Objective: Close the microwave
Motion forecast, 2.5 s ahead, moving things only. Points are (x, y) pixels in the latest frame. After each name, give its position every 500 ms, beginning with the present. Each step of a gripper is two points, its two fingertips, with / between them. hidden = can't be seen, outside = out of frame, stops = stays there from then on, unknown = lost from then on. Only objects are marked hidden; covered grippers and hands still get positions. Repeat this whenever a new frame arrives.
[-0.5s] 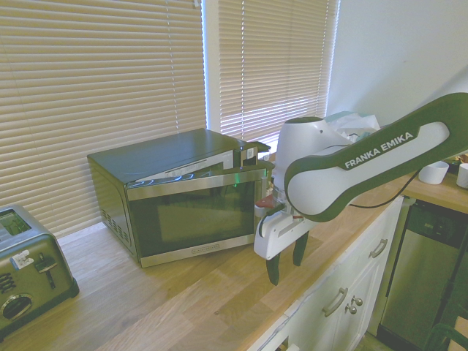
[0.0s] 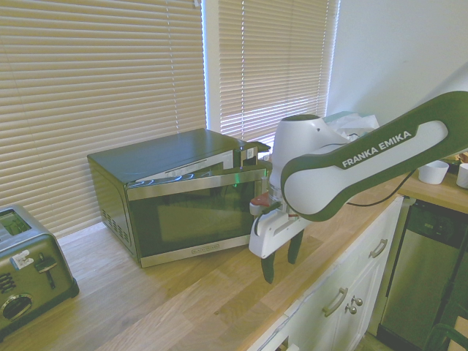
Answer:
microwave door: (199, 215) (199, 215) (198, 215) (192, 211) (188, 208) (188, 208)
robot gripper: (269, 282)/(292, 263) (235, 243)/(259, 227) (217, 220)/(241, 207) (203, 206)/(226, 194) (196, 200)/(219, 188) (217, 212)/(240, 199)

